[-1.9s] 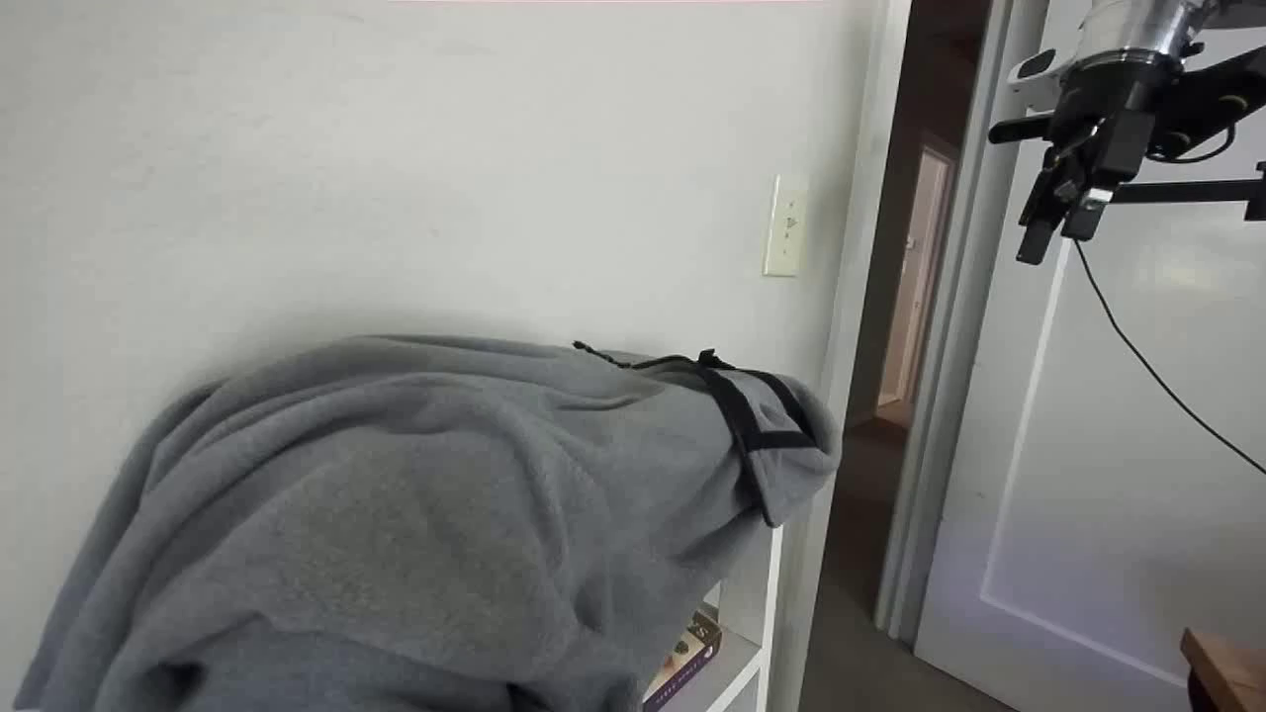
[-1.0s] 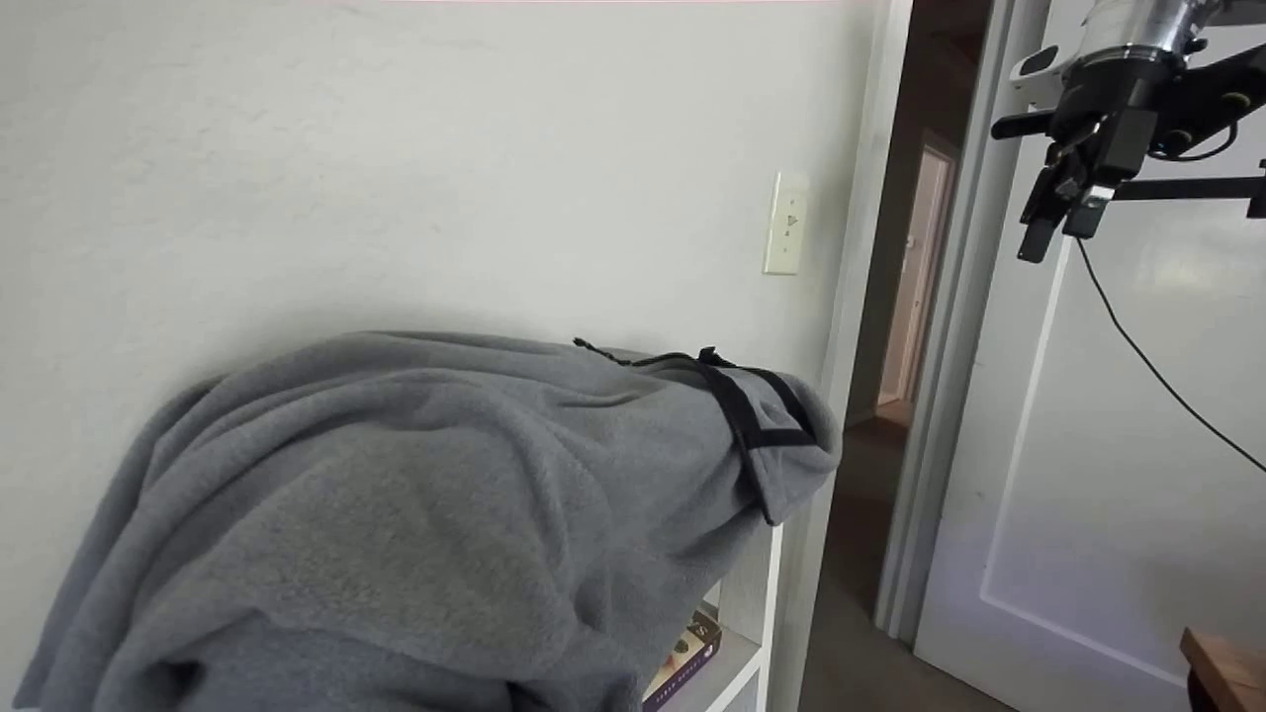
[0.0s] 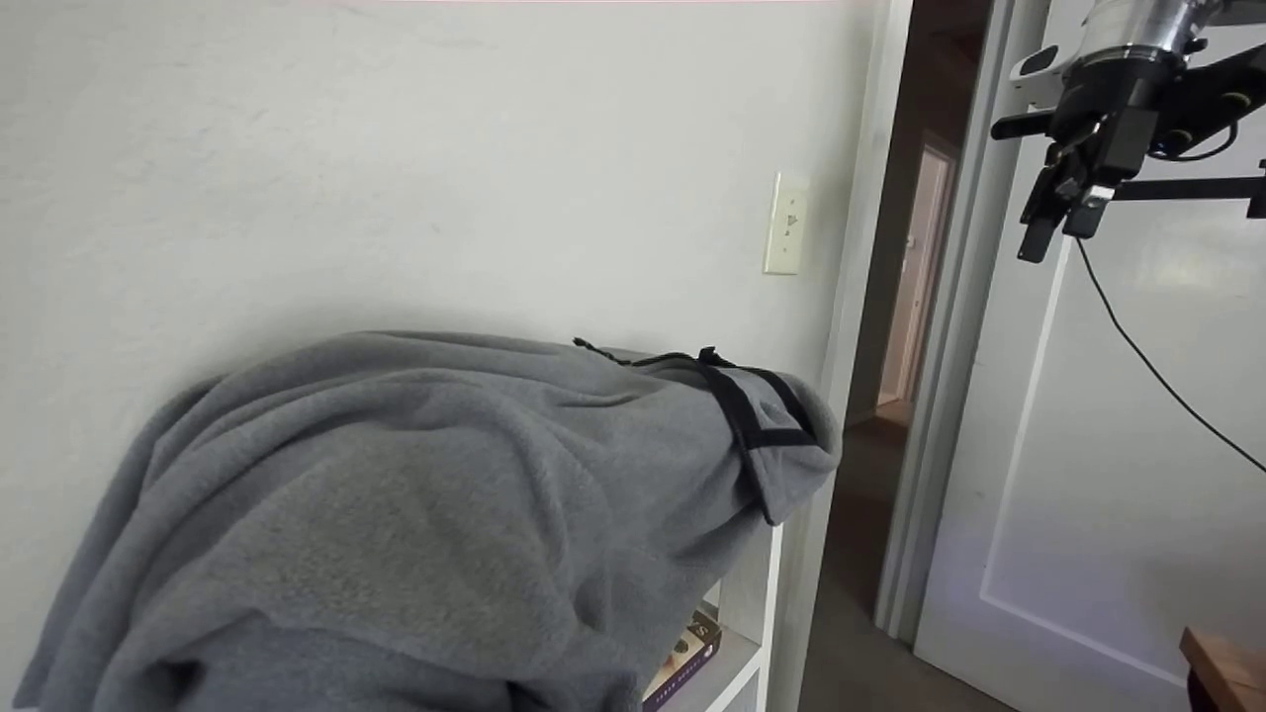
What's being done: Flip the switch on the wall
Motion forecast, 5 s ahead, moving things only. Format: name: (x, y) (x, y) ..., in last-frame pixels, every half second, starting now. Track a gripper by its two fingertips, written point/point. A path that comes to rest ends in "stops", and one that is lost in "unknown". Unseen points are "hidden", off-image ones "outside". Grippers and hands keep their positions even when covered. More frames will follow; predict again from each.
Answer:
gripper: (1030, 263)/(1072, 242) (1030, 263)/(1072, 242) (1007, 238)/(1047, 234) (947, 180)/(983, 204) (894, 138)/(916, 186) (879, 159)/(897, 215) (866, 176)/(888, 235) (864, 176)/(884, 235) (840, 183)/(859, 242) (820, 185)/(840, 245) (814, 185)/(835, 245)

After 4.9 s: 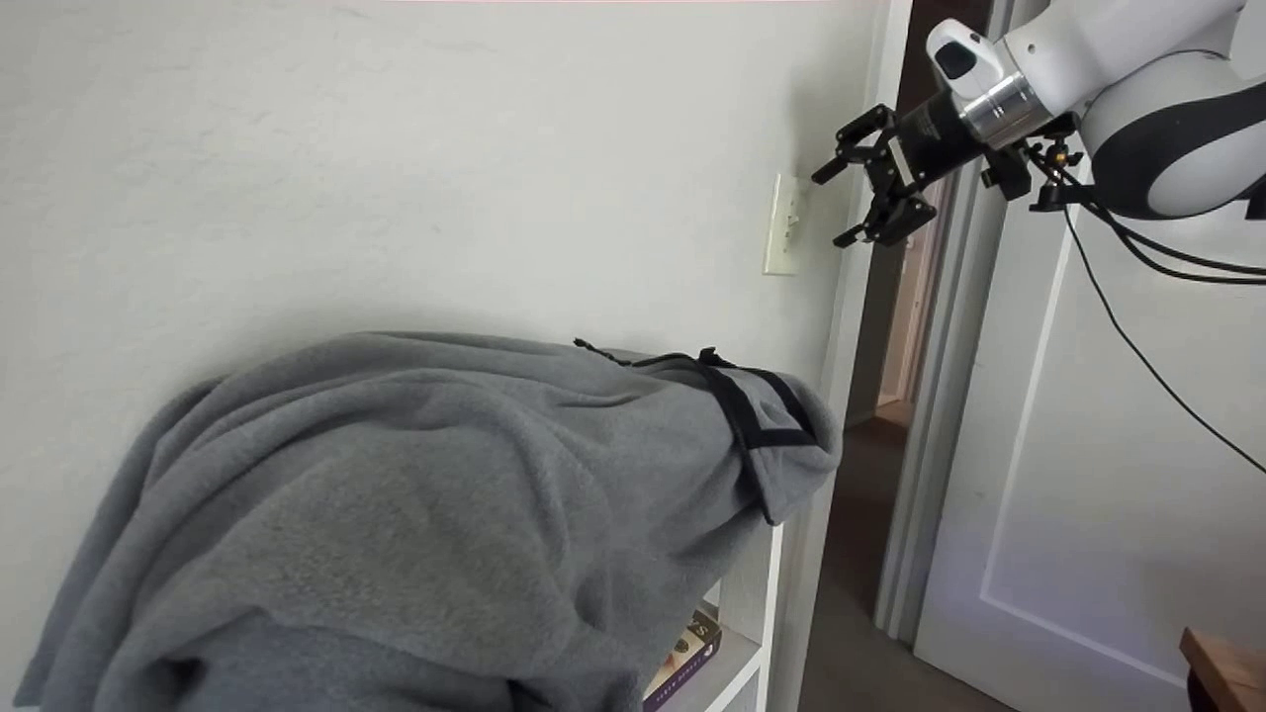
gripper: (815, 185)/(836, 244) (812, 183)/(832, 244) (805, 191)/(826, 252) (801, 207)/(824, 266) (797, 214)/(822, 273) (801, 176)/(823, 239) (827, 183)/(844, 242) (825, 196)/(841, 255) (817, 203)/(833, 262) (811, 206)/(825, 264) (798, 210)/(813, 267)

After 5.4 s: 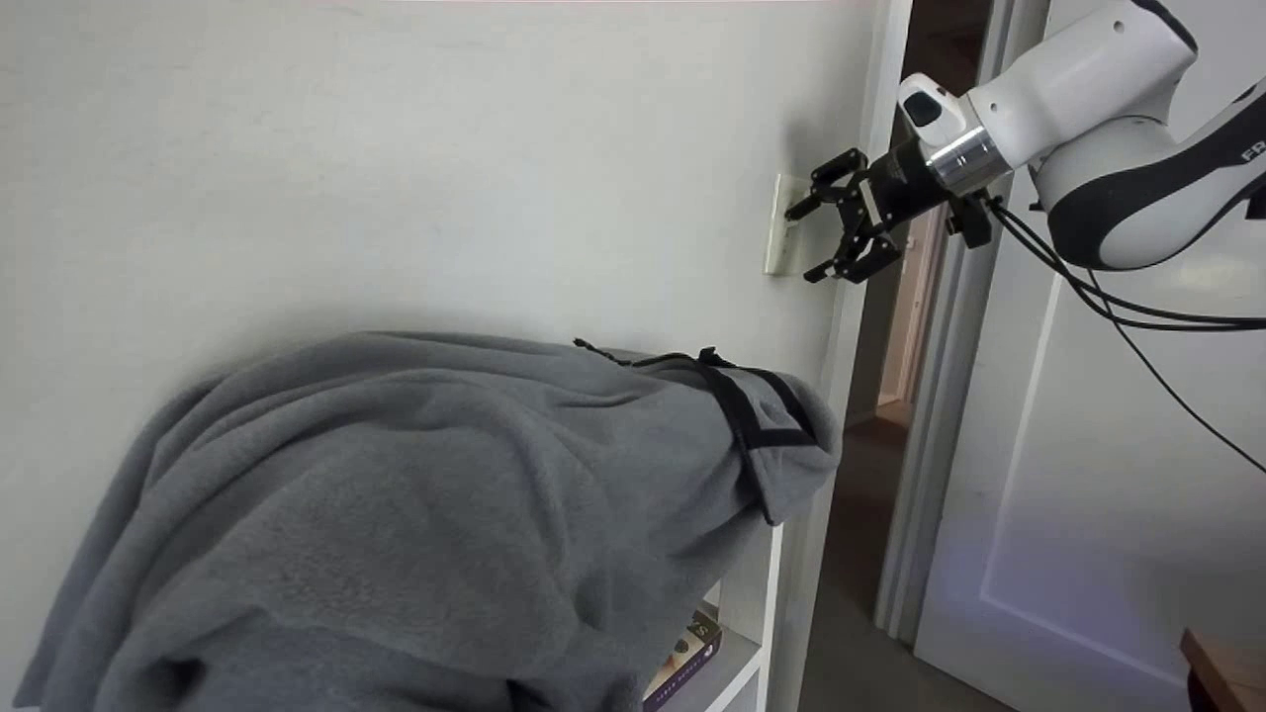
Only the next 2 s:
gripper: (790, 223)/(807, 280) (786, 231)/(804, 288) (784, 233)/(802, 291) (794, 217)/(813, 280) (861, 223)/(889, 287)

